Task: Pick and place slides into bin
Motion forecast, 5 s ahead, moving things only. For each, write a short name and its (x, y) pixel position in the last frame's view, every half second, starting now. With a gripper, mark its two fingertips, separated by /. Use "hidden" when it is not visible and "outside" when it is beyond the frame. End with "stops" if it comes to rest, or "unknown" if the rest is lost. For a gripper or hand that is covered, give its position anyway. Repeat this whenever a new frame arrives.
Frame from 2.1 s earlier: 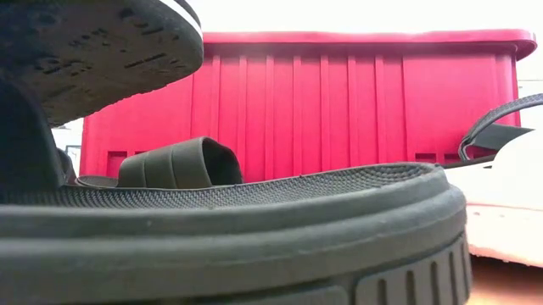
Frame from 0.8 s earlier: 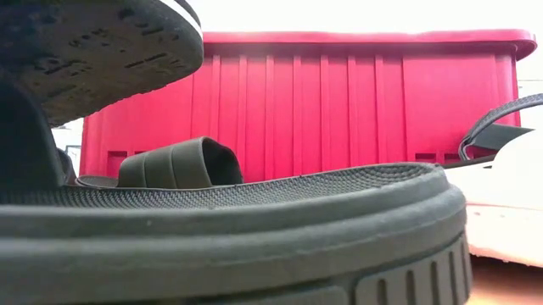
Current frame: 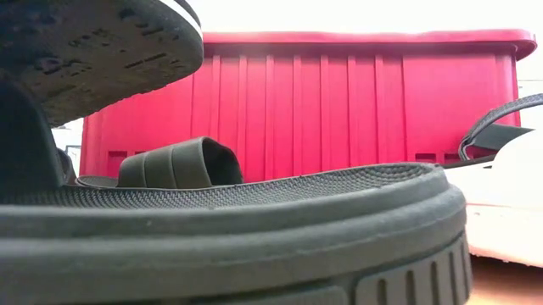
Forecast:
black flip-flop with white stripe: (85, 49) (85, 48) (87, 59) (87, 61) (83, 49) (79, 37) (76, 30) hidden hidden hidden hidden

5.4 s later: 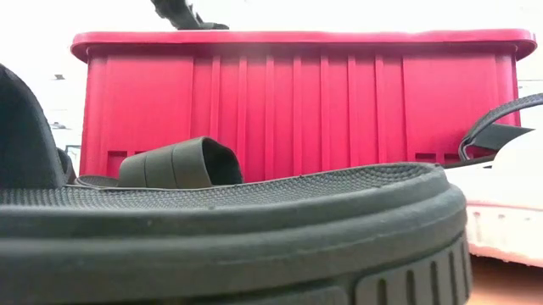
left gripper: (197, 66)/(226, 58) (192, 74)/(221, 66) (187, 81)/(216, 75) (187, 84)/(216, 77) (187, 86)/(216, 80) (187, 89)/(216, 82) (187, 89)/(216, 82) (185, 85)/(214, 78) (190, 51)/(210, 45) outside outside
right gripper: outside outside (354, 11)/(375, 13) (351, 20)/(373, 23) (348, 30)/(372, 34) (344, 39)/(370, 44) (344, 39)/(370, 44) (350, 37)/(375, 42) outside outside outside

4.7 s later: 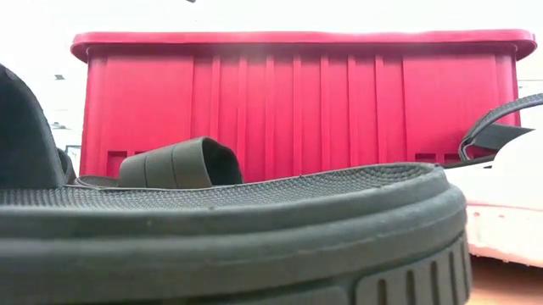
black flip-flop with textured strap: (518, 146) (518, 146) (518, 146) (518, 145) (518, 145) (518, 144) (510, 137) (497, 125) (471, 93) (437, 48) (402, 3)

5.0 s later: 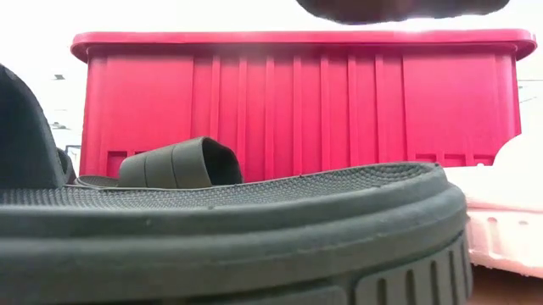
black flip-flop with textured strap: (402, 3) (372, 7) (341, 12) (340, 10) (322, 9) (296, 9) (293, 5) (291, 2) (297, 2) (301, 3) (302, 8)

